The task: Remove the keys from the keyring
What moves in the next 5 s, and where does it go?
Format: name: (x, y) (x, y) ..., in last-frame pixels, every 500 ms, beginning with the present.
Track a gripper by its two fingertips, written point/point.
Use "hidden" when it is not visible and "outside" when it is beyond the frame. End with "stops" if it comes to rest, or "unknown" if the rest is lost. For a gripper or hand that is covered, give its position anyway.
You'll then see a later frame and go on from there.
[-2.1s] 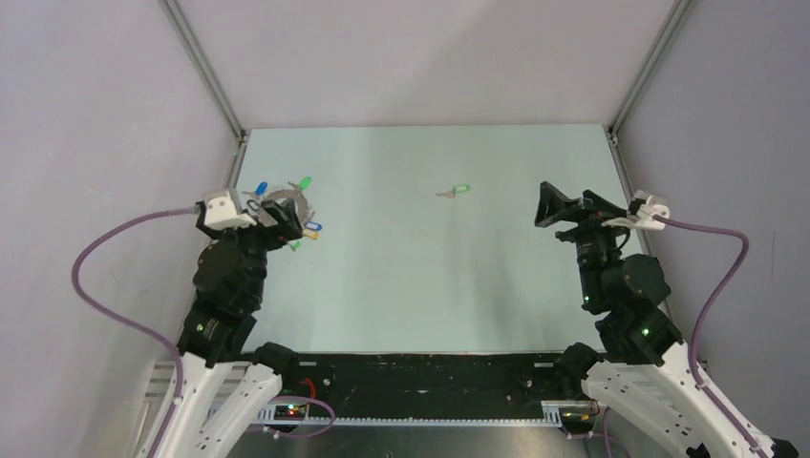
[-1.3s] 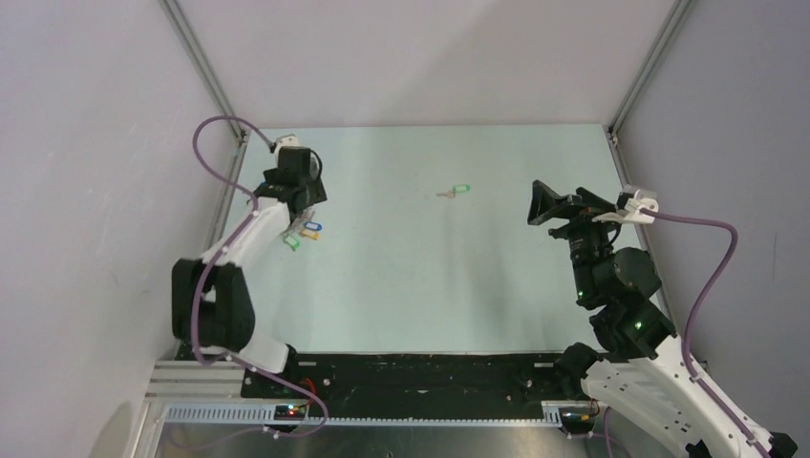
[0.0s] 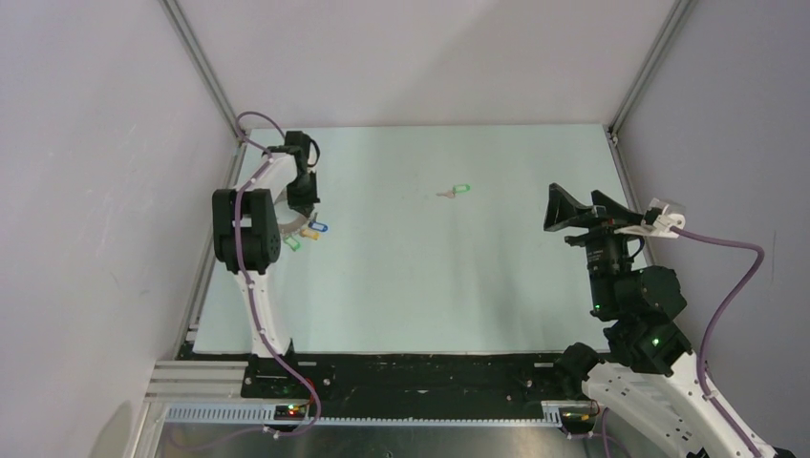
large metal keyring with colored key tags: (286, 211) (287, 211) (287, 211) (287, 214) (288, 214) (288, 215) (302, 224) (336, 234) (373, 238) (386, 246) (393, 254)
key with black tag: hidden hidden hidden hidden hidden hidden hidden (306, 239) (353, 261) hidden hidden
robot's left gripper: (308, 215)/(308, 215) (323, 222)/(343, 224) (286, 228)/(308, 229) (303, 236)/(303, 236) (317, 221)/(332, 224) (281, 228)/(310, 228) (310, 238)/(310, 238) (349, 236)/(349, 236) (370, 226)/(370, 226) (385, 235)/(385, 235) (381, 230)/(381, 230)
robot's right gripper: (553, 183)/(592, 189) (552, 183)/(592, 189) (553, 184)/(592, 189) (558, 185)/(597, 190) (544, 184)/(583, 188) (541, 185)/(579, 188) (547, 186)/(585, 189) (515, 190)/(553, 190) (448, 246)/(478, 230) (421, 275)/(434, 243) (404, 260)/(409, 244)

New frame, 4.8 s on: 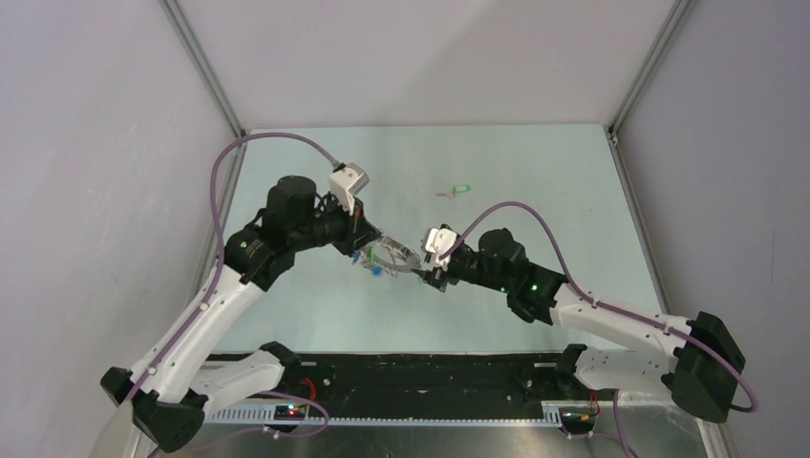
large metal keyring with colored key tags: (390, 256) (397, 252) (398, 218) (411, 192) (420, 185) (414, 199) (411, 205) (407, 210) (406, 213) (398, 222) (360, 221)
key with black tag: hidden hidden (371, 209) (382, 197) (386, 186) (375, 205) (380, 214) (377, 222) (376, 220) (375, 221) (368, 229)
robot's left gripper: (380, 233)/(380, 233) (376, 227)/(380, 231) (335, 204)/(364, 221) (337, 206)/(359, 219) (356, 212)/(376, 231) (367, 201)/(385, 226) (368, 200)/(384, 228) (371, 196)/(383, 217) (371, 202)/(371, 202) (365, 204)/(365, 204) (371, 221)/(371, 221)
robot's right gripper: (412, 268)/(421, 242) (402, 247)/(402, 247) (420, 214)/(420, 214) (444, 194)/(444, 193) (451, 190)/(451, 190) (449, 198)/(449, 198) (444, 202)/(444, 202) (438, 207)/(438, 206) (438, 207)/(438, 207) (434, 235)/(450, 205) (438, 249)/(449, 224)

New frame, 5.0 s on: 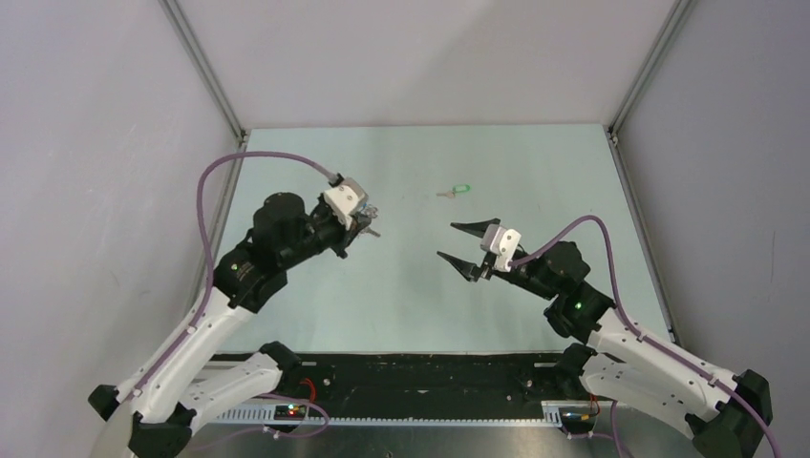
large metal keyring with colored key tags: (359, 219) (377, 253) (398, 265) (387, 262) (384, 265) (394, 275) (386, 275) (382, 266) (387, 256) (386, 247) (399, 256)
key with black tag: (368, 229) hidden hidden hidden hidden hidden hidden (358, 230) (357, 218) (369, 215) (383, 219)
robot's left gripper: (370, 219)/(370, 219) (377, 231)/(377, 231) (375, 236)/(375, 236) (389, 252)/(389, 252) (388, 256)/(388, 256) (388, 253)/(388, 253) (389, 255)/(389, 255) (377, 243)/(377, 243) (363, 217)/(363, 217) (382, 223)/(382, 223) (396, 227)/(396, 227)
robot's right gripper: (438, 249)/(450, 224) (429, 246)/(436, 230) (416, 245)/(420, 233) (400, 254)/(402, 241) (396, 257)/(399, 241) (394, 264)/(397, 247) (409, 254)/(412, 237) (403, 250)/(406, 235) (418, 244)/(422, 228) (416, 246)/(422, 221) (406, 241)/(409, 224)

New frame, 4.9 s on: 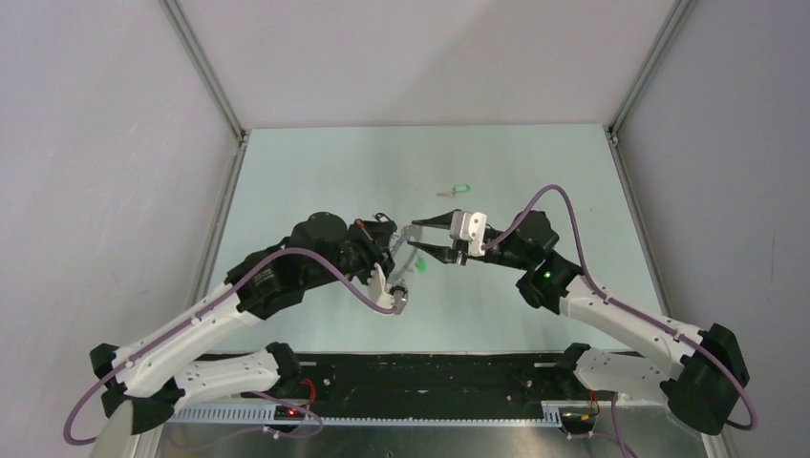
key with black tag: (382, 219) (387, 220) (386, 225) (385, 232) stops
robot's right gripper: (407, 240)/(411, 223) (395, 245)/(396, 238) (399, 239)/(399, 239) (405, 249)/(405, 249) (409, 251)/(409, 251) (413, 257)/(417, 235) (401, 258)/(406, 237) (391, 244)/(392, 241) (400, 239)/(400, 239) (410, 232)/(410, 232) (407, 234)/(407, 234)

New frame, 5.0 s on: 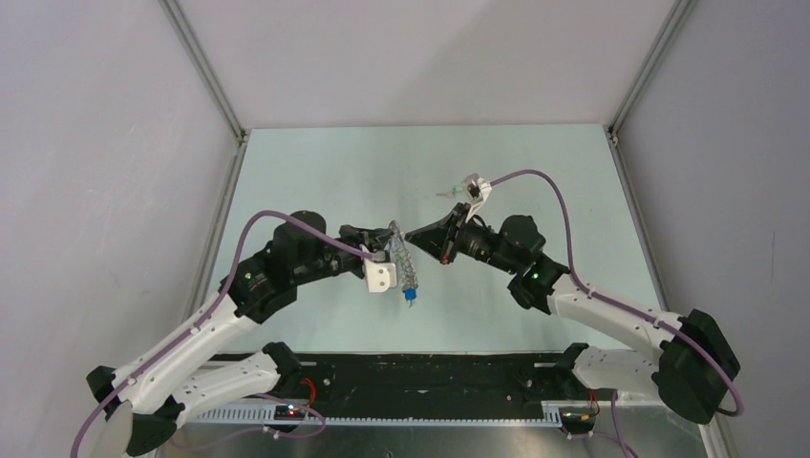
large metal keyring with colored key tags: (402, 258) (401, 254) (401, 259) (399, 264) (401, 269) stops
robot's left gripper: (391, 233)/(391, 233) (391, 232)/(391, 232) (391, 236)/(391, 236) (393, 245)/(393, 245) stops
robot's right gripper: (407, 234)/(407, 234) (416, 227)/(422, 226) (418, 240)/(426, 227) (404, 234)/(409, 221) (404, 247)/(406, 236) (402, 254)/(403, 243) (396, 260)/(397, 251) (394, 257)/(394, 257) (398, 243)/(398, 243) (417, 224)/(426, 223) (420, 243)/(428, 227)

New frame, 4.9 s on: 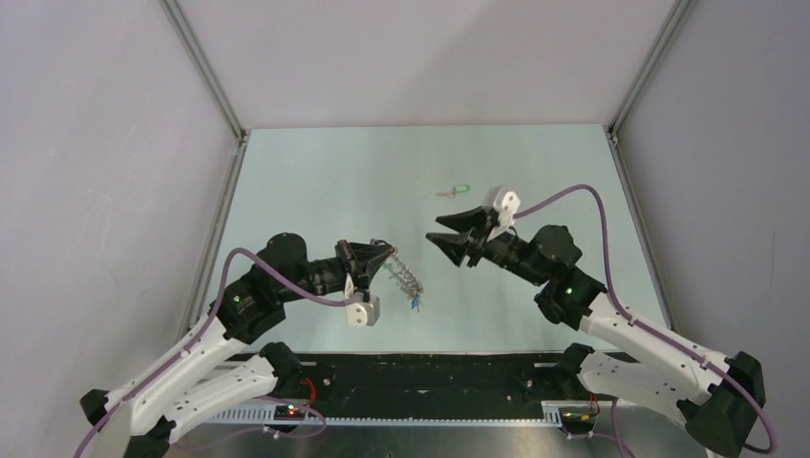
large metal keyring with colored key tags: (400, 273) (399, 279) (398, 283) (397, 276) (401, 263) (438, 244) (497, 233) (536, 230) (538, 218) (551, 196) (562, 181)
key with black tag: (380, 243) (381, 246) (382, 248) (382, 248) (383, 246) (395, 236) (424, 204) (451, 184) (467, 194) (476, 192) (476, 192)
robot's left gripper: (392, 250)/(392, 250) (394, 253)/(394, 253) (393, 255)/(393, 255) (393, 255)/(393, 255) (394, 252)/(394, 252) (395, 244)/(395, 244) (442, 205)/(442, 205) (452, 173)/(453, 174) (436, 175)/(462, 186) (382, 159)/(415, 167) (316, 172)/(354, 165)
robot's right gripper: (427, 233)/(436, 218) (400, 257)/(404, 242) (393, 261)/(394, 255) (394, 257)/(394, 257) (408, 233)/(408, 233) (432, 223)/(432, 223) (532, 205)/(532, 205) (553, 208)/(553, 208) (550, 198)/(550, 198) (561, 117)/(591, 132) (567, 97)/(608, 104)

